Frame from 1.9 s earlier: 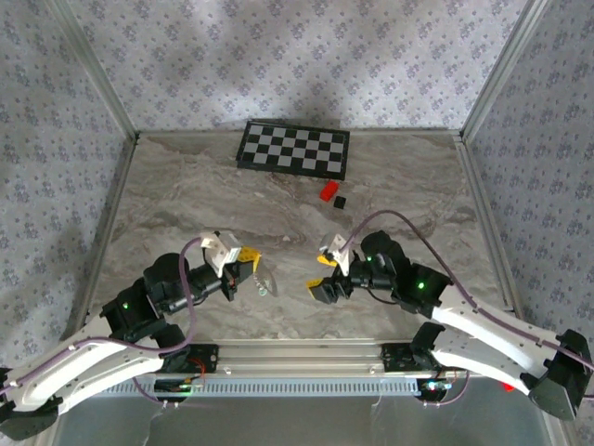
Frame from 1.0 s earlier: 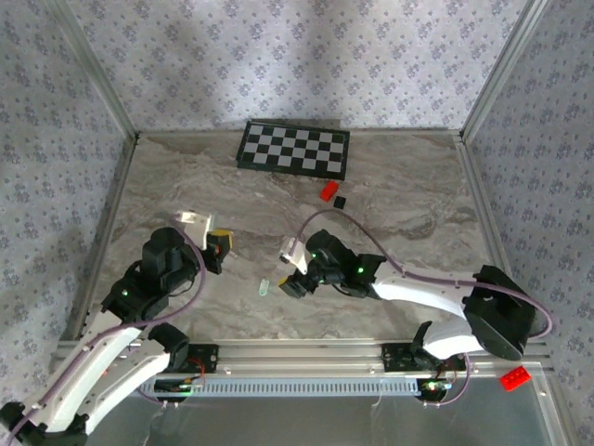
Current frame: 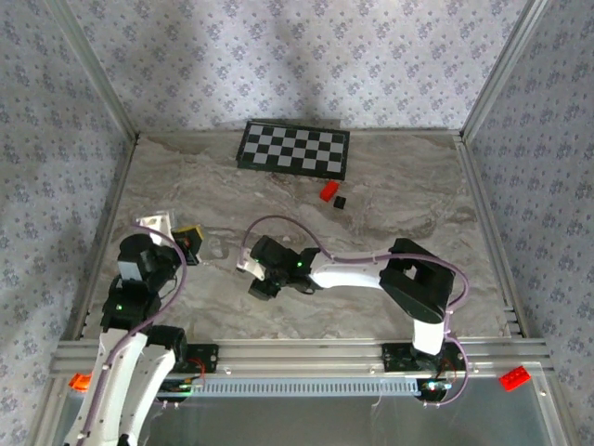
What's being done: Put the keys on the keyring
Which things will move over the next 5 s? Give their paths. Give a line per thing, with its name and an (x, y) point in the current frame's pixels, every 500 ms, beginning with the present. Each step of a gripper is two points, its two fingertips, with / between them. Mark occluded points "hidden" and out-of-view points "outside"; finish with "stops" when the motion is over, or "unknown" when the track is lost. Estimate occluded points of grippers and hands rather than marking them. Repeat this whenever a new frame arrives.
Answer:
large metal keyring: (214, 249) (205, 247) (203, 245) (210, 243) (223, 248) (237, 254) (250, 260) (261, 263) (260, 264) (255, 263) (252, 264)
key with green tag: hidden hidden hidden (278, 287) (288, 287) (302, 287) (314, 287) stops
robot's left gripper: (196, 228)/(196, 228) (195, 228)/(195, 228) (194, 227)/(194, 227) (194, 227)/(194, 227) (205, 224)/(205, 224) (233, 234)/(233, 234) (242, 238)/(242, 238) (249, 241)/(249, 241) (248, 241)/(248, 241) (244, 243)/(244, 243) (243, 243)/(243, 243)
robot's right gripper: (254, 288)/(260, 274) (256, 285)/(262, 273) (260, 285)/(264, 277) (272, 279)/(274, 275) (295, 280)/(296, 279) (307, 276)/(307, 275) (319, 281)/(320, 280) (323, 283)/(329, 280) (318, 279)/(326, 272) (317, 286)/(325, 280) (320, 287)/(325, 283)

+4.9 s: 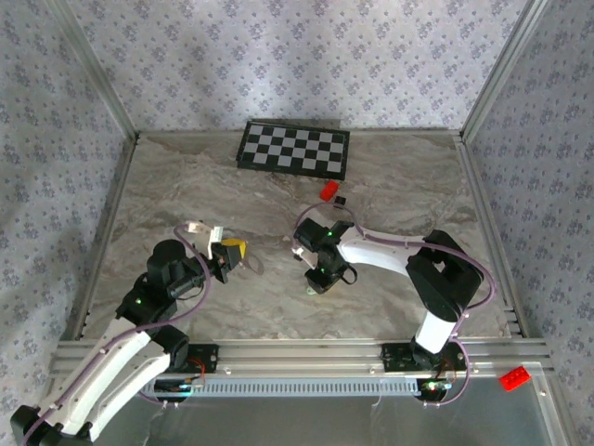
large metal keyring: (251, 264) (255, 265) (257, 266) (253, 264) (253, 264) (261, 266) (266, 270) (277, 284) (276, 285) (267, 280) (265, 273)
robot's left gripper: (243, 243)/(243, 243) (243, 243)/(243, 243) (242, 243)/(242, 243) (240, 243)/(240, 243) (241, 244)/(241, 244) (248, 245)/(248, 245) (258, 246)/(258, 246) (272, 265)/(272, 265) (275, 268)/(276, 268) (261, 254)/(261, 254) (259, 251)/(259, 252)
robot's right gripper: (319, 288)/(325, 283) (320, 286)/(323, 283) (320, 285)/(322, 284) (321, 284)/(322, 283) (322, 283)/(323, 283) (316, 270)/(317, 270) (309, 273)/(309, 273) (310, 288)/(310, 288) (311, 287)/(311, 287) (316, 279)/(316, 278) (323, 281)/(323, 281)

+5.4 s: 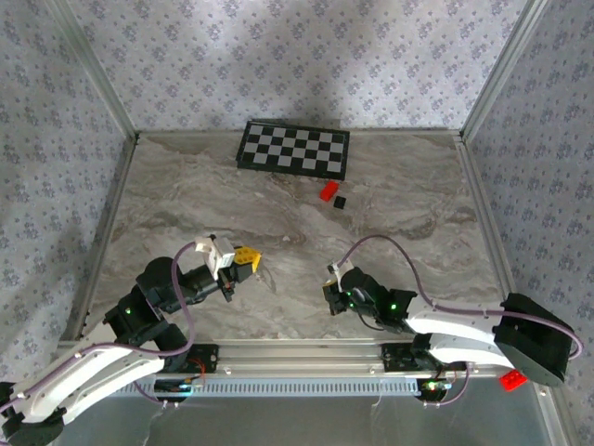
robot's right gripper: (325, 287)/(325, 287) (328, 293)/(330, 292) (332, 290)/(344, 286) (327, 293)/(337, 286) (323, 300)/(332, 293) (323, 300)/(330, 294) (324, 300)/(330, 295) (326, 297)/(329, 295) stops

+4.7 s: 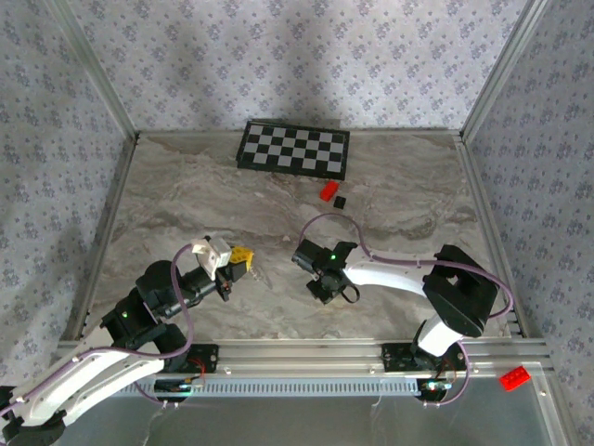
robot's right gripper: (324, 292)/(328, 289) (325, 294)/(328, 291) (330, 292)/(331, 292) (323, 287)/(323, 287) (322, 280)/(322, 280) (317, 278)/(317, 278) (316, 272)/(317, 272) (322, 287)/(323, 287) (318, 286)/(323, 282) stops

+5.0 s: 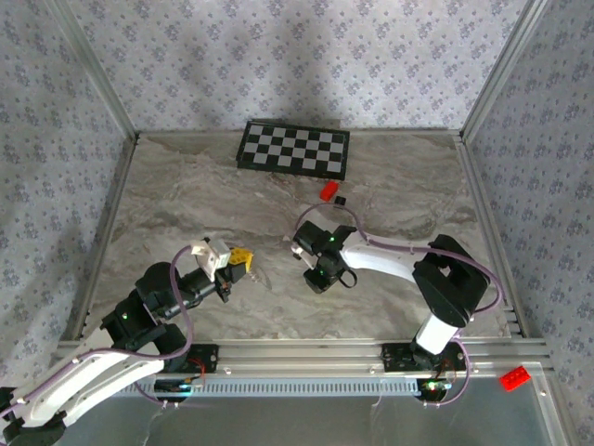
large metal keyring: (259, 275) (261, 271) (260, 274) (257, 278) (259, 275) (261, 277) (265, 284) (271, 289) stops
key with green tag: hidden hidden hidden hidden hidden hidden (301, 282) (295, 277) (290, 282) (286, 279) (285, 278)
robot's left gripper: (250, 253)/(250, 253) (250, 253)/(250, 253) (250, 253)/(250, 253) (250, 253)/(251, 253) (251, 254)/(251, 254) (250, 254)/(250, 254) (259, 261)/(259, 261) (270, 264)/(270, 265) (272, 267)/(272, 268) stops
robot's right gripper: (317, 286)/(323, 281) (317, 288)/(320, 285) (314, 286)/(318, 282) (316, 286)/(318, 284) (319, 285)/(319, 285) (312, 273)/(312, 272) (302, 274)/(302, 274) (296, 271)/(296, 270) (290, 273)/(290, 273) stops

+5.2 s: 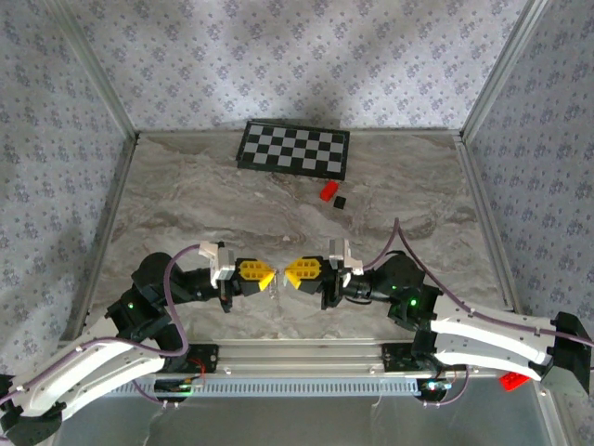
large metal keyring: (275, 291) (264, 274) (261, 270) (258, 267) (255, 265) (252, 269) (249, 278) (231, 285) (223, 287) stops
key with green tag: (285, 278) (297, 271) hidden hidden hidden (299, 295) stops
robot's left gripper: (274, 270)/(274, 271) (260, 253)/(260, 253) (254, 248)/(254, 248) (254, 249)/(254, 249) (250, 249)/(251, 250) (248, 250)/(248, 250) (244, 256)/(244, 256) (226, 261)/(226, 261) (217, 265)/(217, 265) stops
robot's right gripper: (287, 271)/(287, 270) (298, 265)/(298, 265) (307, 278)/(307, 278) (302, 286)/(302, 286) (301, 288)/(302, 288) (297, 287)/(306, 282) (289, 268)/(302, 259) (286, 281)/(297, 270) (289, 288)/(299, 277) (291, 290)/(299, 280) (293, 289)/(298, 283)

